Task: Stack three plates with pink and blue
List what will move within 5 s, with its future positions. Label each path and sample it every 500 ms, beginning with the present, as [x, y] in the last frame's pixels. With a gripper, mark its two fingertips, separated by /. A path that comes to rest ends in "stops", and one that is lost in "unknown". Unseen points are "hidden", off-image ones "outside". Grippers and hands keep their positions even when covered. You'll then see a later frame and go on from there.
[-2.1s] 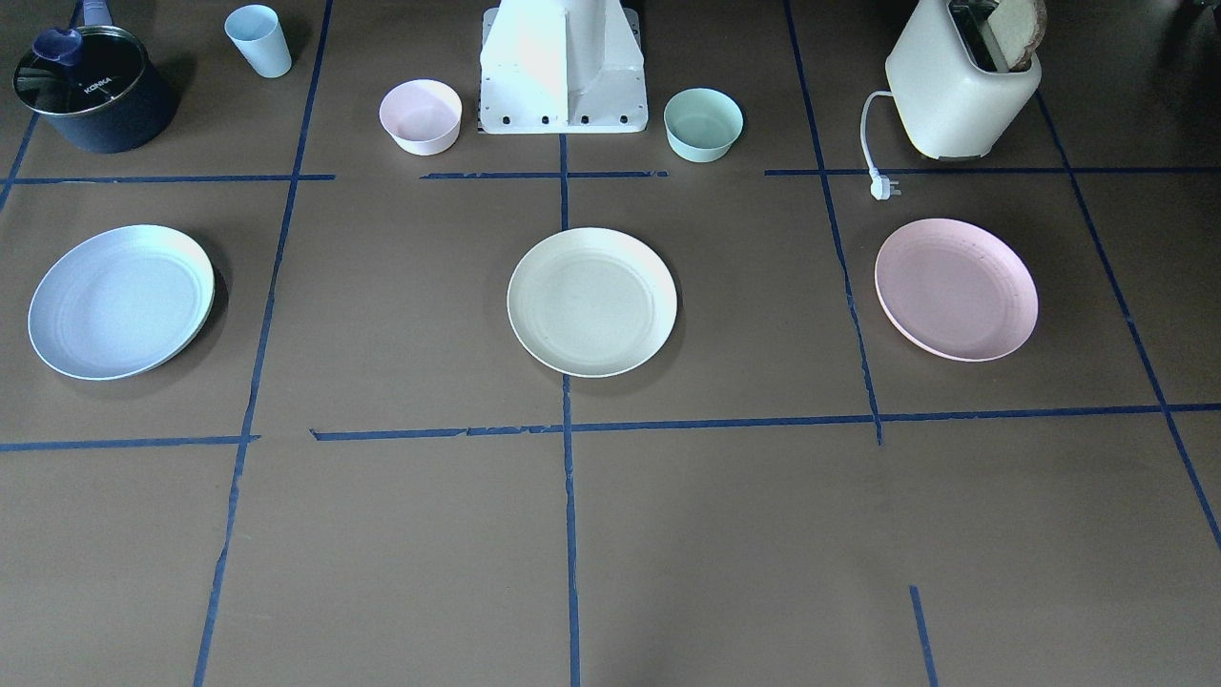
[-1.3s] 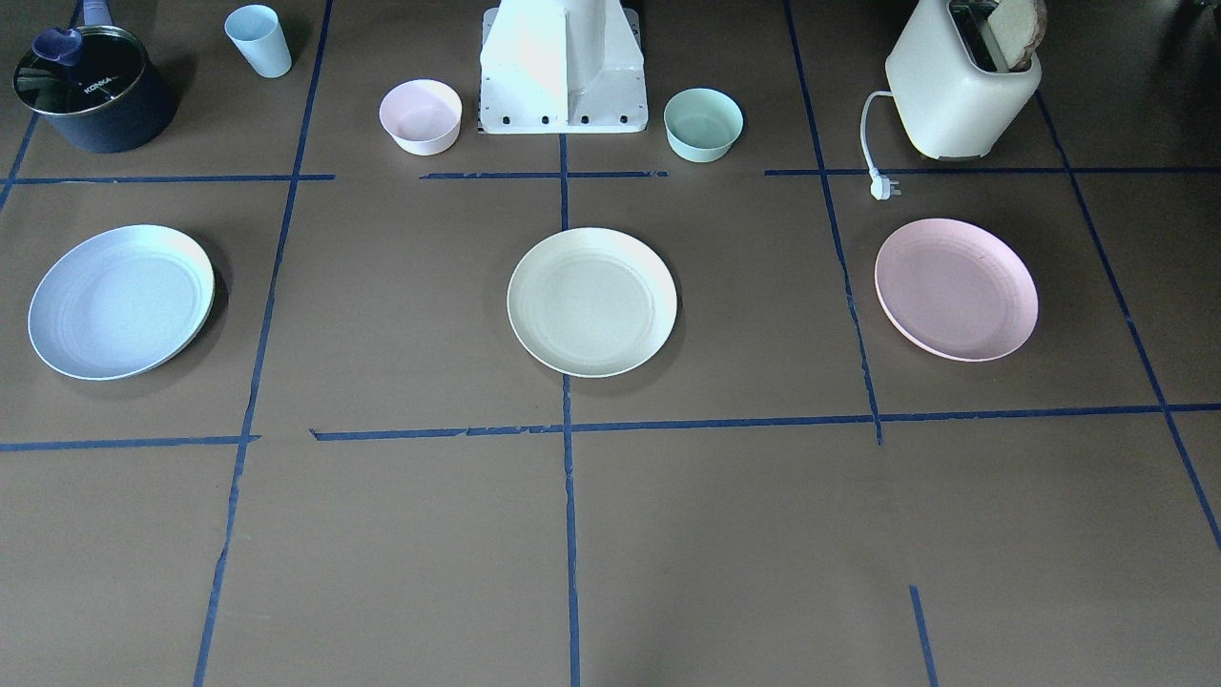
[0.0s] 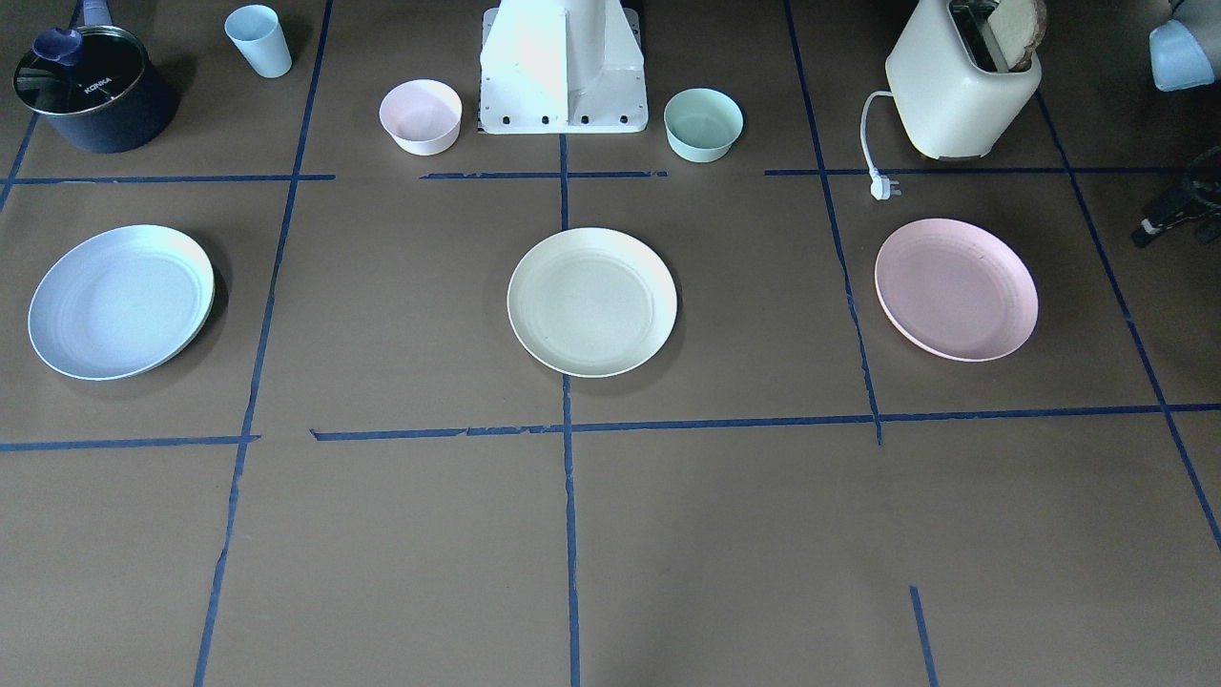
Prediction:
pink plate: [956, 290] [956, 290] [957, 287] [958, 284] [959, 281] [978, 283] [1001, 286] [847, 279] [669, 270] [603, 275] [598, 287]
robot's left gripper: [1200, 241]/[1141, 244] [1088, 257]/[1035, 263] [1057, 272]/[1004, 278] [1040, 277]/[996, 282] [1020, 274]/[1015, 274] [1077, 256]/[1075, 256] [1055, 252]/[1053, 253] [838, 241]/[835, 242] [698, 225]/[696, 226] [663, 245]/[659, 247] [684, 230]/[645, 241]

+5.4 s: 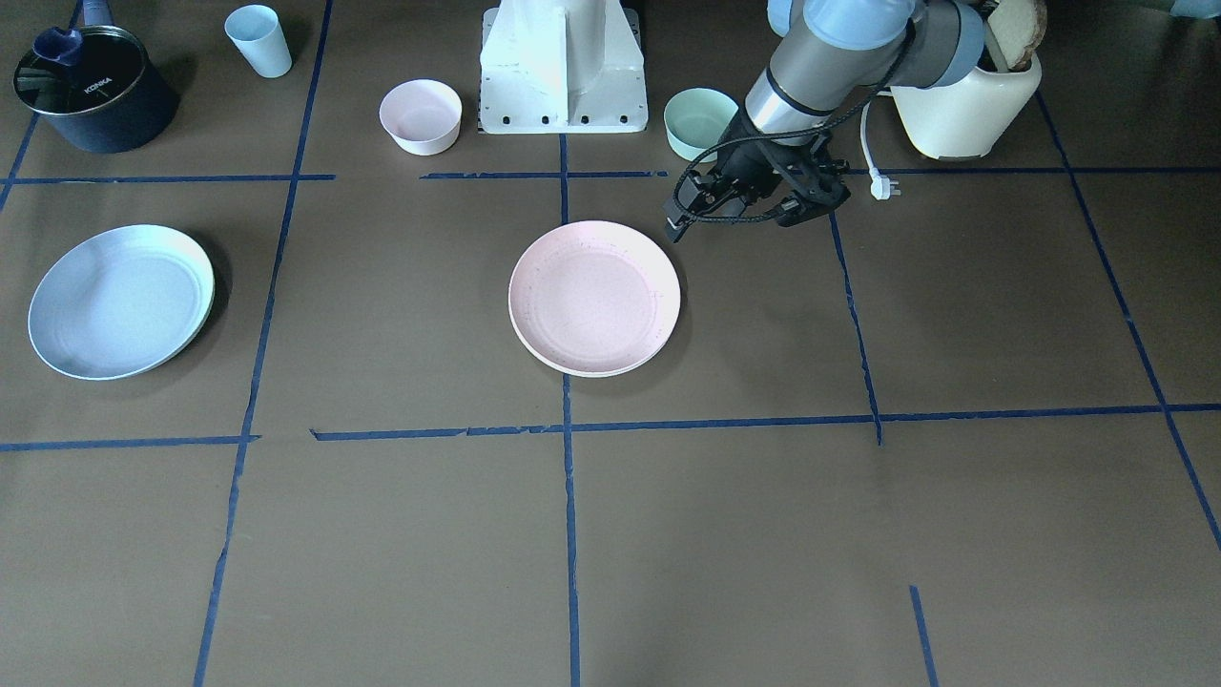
light blue plate: [120, 302] [120, 302] [120, 302] [122, 300] [131, 295] [157, 295] [258, 308] [404, 322] [472, 314] [541, 306] [592, 299]
robot's left gripper: [734, 222]/[681, 238] [815, 203]/[753, 215] [885, 195]/[821, 206] [908, 193]/[845, 204] [931, 196]/[866, 207] [1014, 209]/[941, 215] [1113, 226]/[1035, 227] [1187, 249]/[1110, 247] [1218, 259]/[1141, 256] stops
robot's right gripper: [13, 268]/outside [57, 290]/outside [65, 303]/[12, 302] [64, 310]/[52, 311] [66, 298]/[63, 299] [74, 287]/[72, 288] [185, 316]/[182, 317] [383, 316]/[380, 316] [494, 286]/[491, 287] [506, 282]/[503, 282] [526, 276]/[489, 284]

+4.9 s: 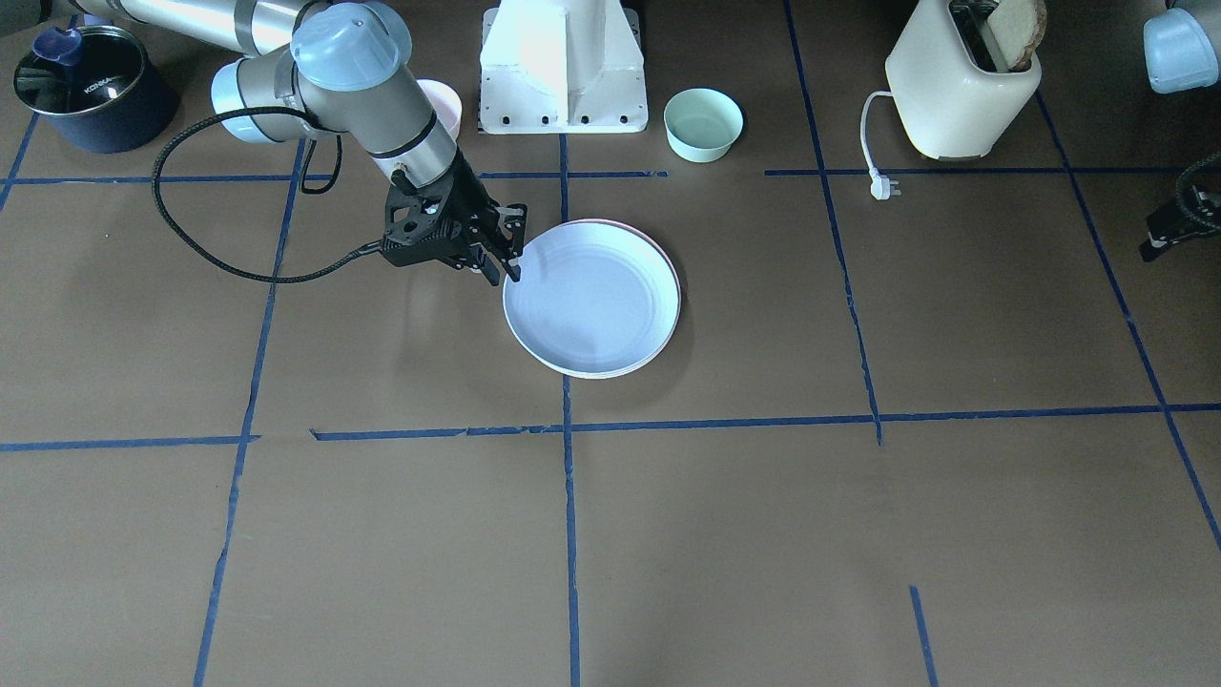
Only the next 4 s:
robot's left gripper: outside/[1147, 257] outside/[1153, 257] outside outside stops
robot's right gripper: [520, 278]/[498, 283] [498, 290]/[433, 299] [303, 352]/[224, 359] [37, 375]/outside outside outside outside stops

